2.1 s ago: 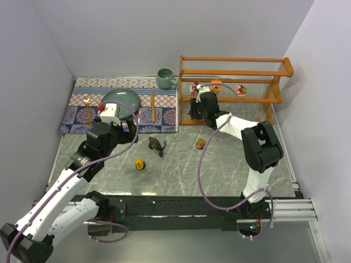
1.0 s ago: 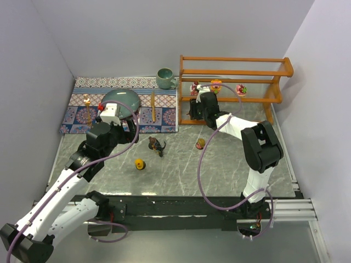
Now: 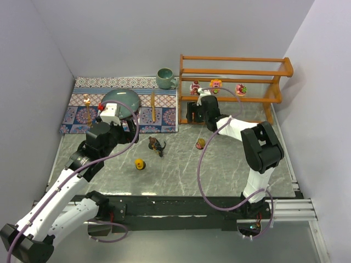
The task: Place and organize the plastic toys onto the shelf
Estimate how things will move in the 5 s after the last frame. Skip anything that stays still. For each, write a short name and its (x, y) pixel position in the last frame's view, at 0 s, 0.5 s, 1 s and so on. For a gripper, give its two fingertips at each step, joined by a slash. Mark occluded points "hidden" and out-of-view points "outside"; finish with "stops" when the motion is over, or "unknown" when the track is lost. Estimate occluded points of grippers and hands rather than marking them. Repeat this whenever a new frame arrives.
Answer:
black dragon toy: (160, 149) (160, 149) (160, 149) hidden hidden hidden (164, 144) (167, 143) stops
robot's left gripper: (120, 126)/(139, 127) (119, 125)/(138, 127) (118, 125)/(137, 126) (114, 124)/(133, 125) stops
robot's right gripper: (187, 116)/(199, 114) (189, 115)/(203, 114) (176, 135)/(191, 131) (149, 146)/(165, 143) (150, 151)/(166, 148) (159, 157)/(174, 153) (173, 148)/(189, 145) (172, 142)/(188, 140) (158, 135)/(172, 133) (161, 140)/(172, 138) (162, 139)/(171, 137)

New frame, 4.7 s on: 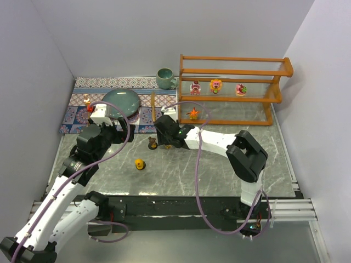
black dragon toy: (167, 143) (167, 143) (167, 143) (171, 143) hidden hidden (215, 117) (214, 114) (212, 112) stops
robot's right gripper: (161, 139)/(172, 137) (162, 139)/(171, 138) (165, 139)/(171, 138) (169, 139)/(175, 138) (174, 136)/(180, 135) (195, 127)/(201, 127) (214, 116)/(220, 117) (213, 111)/(219, 112) (211, 109)/(217, 110) stops

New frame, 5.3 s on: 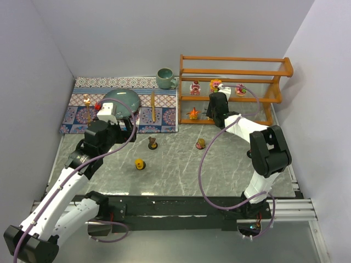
robot's right gripper: (211, 111)/(216, 112) (211, 111)/(216, 112) (211, 110)/(216, 112) (210, 110)/(217, 111) (209, 109)/(217, 112) (208, 109)/(218, 112) (207, 121)/(219, 124) (201, 139)/(215, 142) (196, 138)/(210, 143) (195, 140)/(210, 144) (199, 145)/(214, 149)

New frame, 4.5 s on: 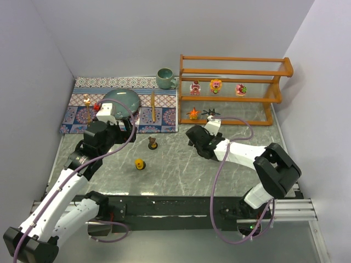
robot's right gripper: (195, 140)/(210, 145) (199, 145)/(214, 149) (205, 146)/(220, 151) (200, 142)/(215, 146) (199, 139)/(210, 143) (199, 139)/(209, 143) (202, 141)/(209, 143) (202, 140)/(210, 141) (201, 132)/(209, 131) (226, 100)/(235, 100) (247, 73)/(256, 73)

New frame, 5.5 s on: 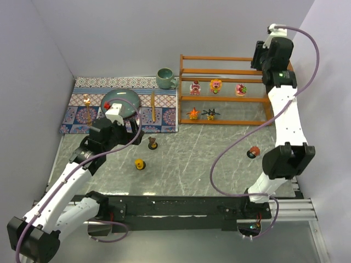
robot's left gripper: (126, 130)/(143, 132) (127, 131)/(145, 133) (128, 131)/(145, 134) (128, 131)/(145, 134) (128, 132)/(145, 134) (128, 132)/(145, 134) (125, 131)/(143, 134) (117, 127)/(135, 129) (115, 127)/(134, 128) (117, 128)/(136, 129) (118, 128)/(137, 129)
robot's right gripper: (255, 58)/(263, 59) (257, 60)/(265, 60) (256, 60)/(264, 60) (257, 60)/(265, 60) (256, 59)/(265, 60) (252, 60)/(267, 61) (250, 65)/(270, 67) (202, 110)/(219, 106) (163, 144)/(174, 134) (151, 142)/(158, 133) (150, 144)/(154, 138)

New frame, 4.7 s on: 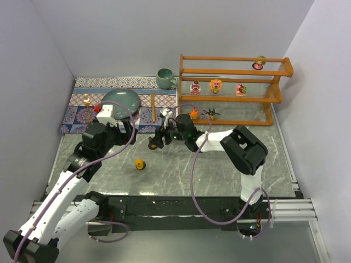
brown-haired figurine in yellow dress: (152, 143) (152, 143) (152, 144) (155, 139) (160, 130) hidden hidden hidden (240, 63) stops
robot's right gripper: (150, 142)/(156, 134) (149, 144)/(153, 139) (150, 144)/(153, 141) (152, 142)/(155, 138) (166, 121)/(171, 118) (206, 86)/(213, 85) (232, 61)/(239, 62) (238, 58)/(244, 59) (240, 58)/(246, 60) (238, 58)/(244, 60) (235, 58)/(247, 61)

